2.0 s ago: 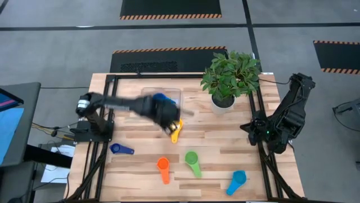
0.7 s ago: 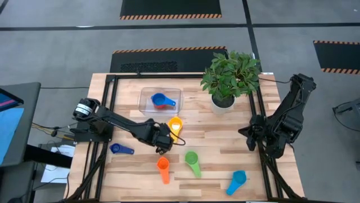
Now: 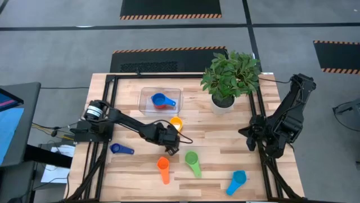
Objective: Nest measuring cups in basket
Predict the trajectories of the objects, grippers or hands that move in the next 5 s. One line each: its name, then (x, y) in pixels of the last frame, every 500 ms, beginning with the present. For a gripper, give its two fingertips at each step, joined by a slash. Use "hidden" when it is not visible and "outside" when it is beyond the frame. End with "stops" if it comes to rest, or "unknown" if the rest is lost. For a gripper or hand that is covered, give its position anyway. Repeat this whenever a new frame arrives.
yellow measuring cup: (175, 128) (179, 122) (181, 122) (181, 121) (181, 121) (181, 120) (181, 119) (176, 112) (157, 97) (157, 93) (160, 96)
robot's left gripper: (171, 137)/(173, 140) (176, 133)/(178, 136) (179, 133)/(181, 136) (186, 133)/(187, 136) (186, 129)/(187, 133) (183, 130)/(185, 135) (184, 132)/(184, 132) (175, 126)/(175, 126) (150, 102)/(150, 103) (148, 100)/(148, 100) (152, 99)/(152, 99)
robot's right gripper: (238, 132)/(238, 131) (238, 132)/(238, 130) (238, 132)/(238, 131) (238, 133)/(239, 131) (238, 132)/(239, 131) (238, 132)/(239, 130) (239, 132)/(239, 130) (238, 133)/(239, 131) (235, 131)/(236, 129) (231, 120)/(232, 119) (225, 121)/(227, 120)

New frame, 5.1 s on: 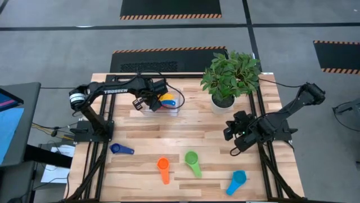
robot's left gripper: (153, 100)/(153, 100) (154, 104)/(154, 104) (153, 102)/(153, 102) (154, 102)/(152, 102) (152, 94)/(150, 95) (178, 100)/(177, 103) (171, 98)/(171, 100) (173, 96)/(173, 98) (172, 96)/(172, 98) (170, 101)/(169, 103) (172, 99)/(171, 101)

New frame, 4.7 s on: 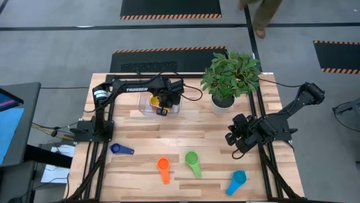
green measuring cup: (193, 162) (193, 162) (193, 162) (193, 162) (193, 162) (193, 162) (193, 162) (193, 163) (187, 155) (166, 117) (158, 96)
robot's left gripper: (167, 103)/(166, 104) (171, 96)/(171, 98) (146, 122)/(146, 124) (163, 143)/(163, 145) (186, 148)/(186, 150) (196, 143)/(196, 146) (195, 149)/(193, 154) (195, 152)/(193, 156) (188, 149)/(188, 149) (164, 102)/(163, 102) (154, 86)/(154, 86)
robot's right gripper: (227, 127)/(228, 126) (227, 127)/(228, 126) (225, 130)/(226, 129) (221, 135)/(222, 134) (221, 139)/(222, 138) stops

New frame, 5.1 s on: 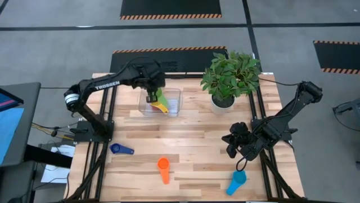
light blue measuring cup: (237, 181) (237, 181) (237, 181) (237, 181) (237, 181) (237, 181) (237, 181) (237, 181) (236, 181) (224, 166) (211, 145)
robot's left gripper: (156, 87)/(156, 87) (158, 93)/(158, 93) (157, 94)/(157, 94) (156, 93)/(157, 95) (163, 119)/(164, 120) (171, 142)/(171, 144) (176, 142)/(177, 144) stops
robot's right gripper: (221, 139)/(222, 138) (221, 139)/(222, 138) (221, 139)/(222, 138) (221, 139)/(222, 138) (221, 140)/(222, 138) (235, 158)/(236, 156) (238, 173)/(238, 169) (241, 177)/(241, 171) (242, 179)/(242, 178) (220, 163)/(220, 163) (230, 153)/(231, 153)

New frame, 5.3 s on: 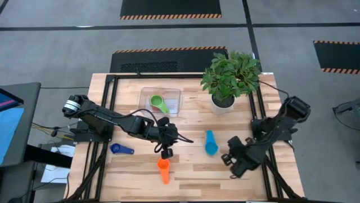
yellow measuring cup: (158, 103) (158, 103) (158, 103) (158, 103) (158, 103) (158, 103) (161, 101) (167, 100) stops
green measuring cup: (159, 103) (159, 103) (159, 103) (159, 103) (159, 103) (159, 103) (161, 101) (168, 99) stops
light blue measuring cup: (211, 144) (183, 142) (157, 144) (157, 141) (157, 139) (157, 139) (157, 138) (163, 136) (165, 124) (167, 111) (169, 97)
robot's left gripper: (177, 140)/(177, 141) (176, 140)/(176, 141) (157, 134)/(157, 136) (154, 145)/(154, 145) (157, 131)/(158, 135) (160, 127)/(161, 132) (162, 130)/(162, 134) (166, 128)/(166, 128) (167, 94)/(167, 94) (165, 90)/(165, 90) (160, 95)/(160, 95)
robot's right gripper: (230, 147)/(231, 147) (204, 144)/(204, 144) (225, 152)/(226, 152) (238, 147)/(238, 147) (239, 142)/(239, 142) (239, 142)/(239, 142) (240, 142)/(240, 142) (241, 140)/(241, 140) (240, 139)/(241, 139) stops

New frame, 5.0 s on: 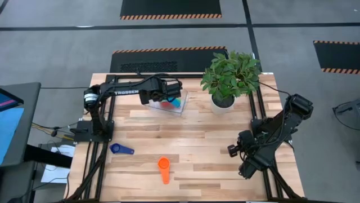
orange measuring cup: (164, 169) (164, 169) (164, 169) (164, 169) (164, 169) (164, 169) (165, 169) (165, 169) (166, 169) (170, 161) (178, 108)
robot's left gripper: (160, 95)/(160, 95) (162, 96)/(162, 96) (161, 95)/(161, 95) (160, 95)/(161, 94) (170, 127)/(172, 128) (150, 150)/(151, 151) (161, 157)/(165, 161) (156, 153)/(160, 158) (157, 156)/(161, 162) (165, 155)/(165, 155) (173, 102)/(173, 102)
robot's right gripper: (238, 138)/(239, 138) (238, 138)/(239, 138) (238, 138)/(239, 138) (238, 138)/(239, 138) (238, 138)/(239, 138) (229, 150)/(230, 150) (231, 150)/(232, 148) stops

